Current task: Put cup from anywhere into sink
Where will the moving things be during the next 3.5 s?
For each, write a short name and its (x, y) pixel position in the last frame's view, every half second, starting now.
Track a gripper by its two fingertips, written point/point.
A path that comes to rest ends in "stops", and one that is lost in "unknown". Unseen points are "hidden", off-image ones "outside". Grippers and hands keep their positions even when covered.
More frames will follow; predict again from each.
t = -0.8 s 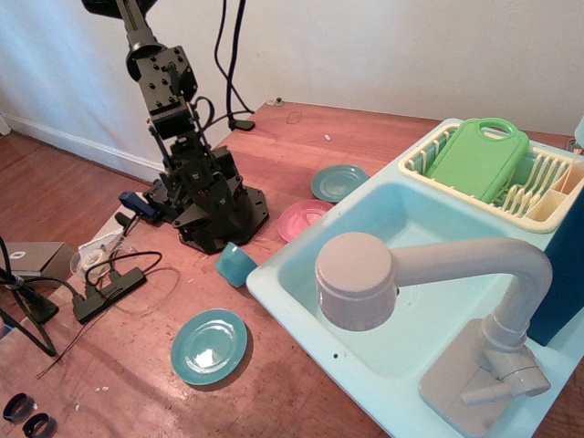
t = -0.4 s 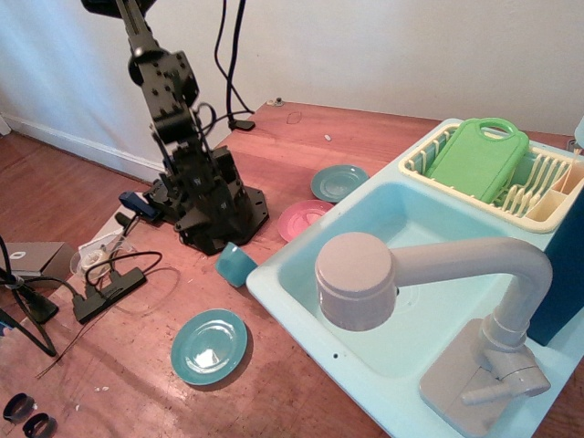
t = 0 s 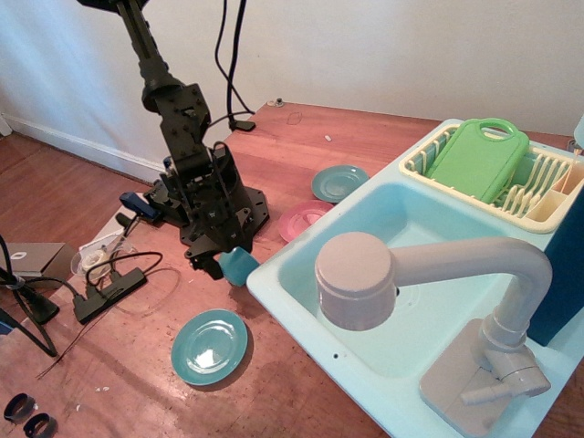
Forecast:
teal plastic cup: (239, 266) (249, 229) (258, 192) (281, 168) (327, 187) hidden hidden (338, 297)
black robot gripper: (217, 278)/(251, 253) (225, 244)/(251, 221) (233, 209)/(251, 190) (253, 189)/(266, 170) (302, 239)/(319, 220) (318, 294)/(340, 279) (312, 282)/(349, 257) (305, 270)/(359, 236)

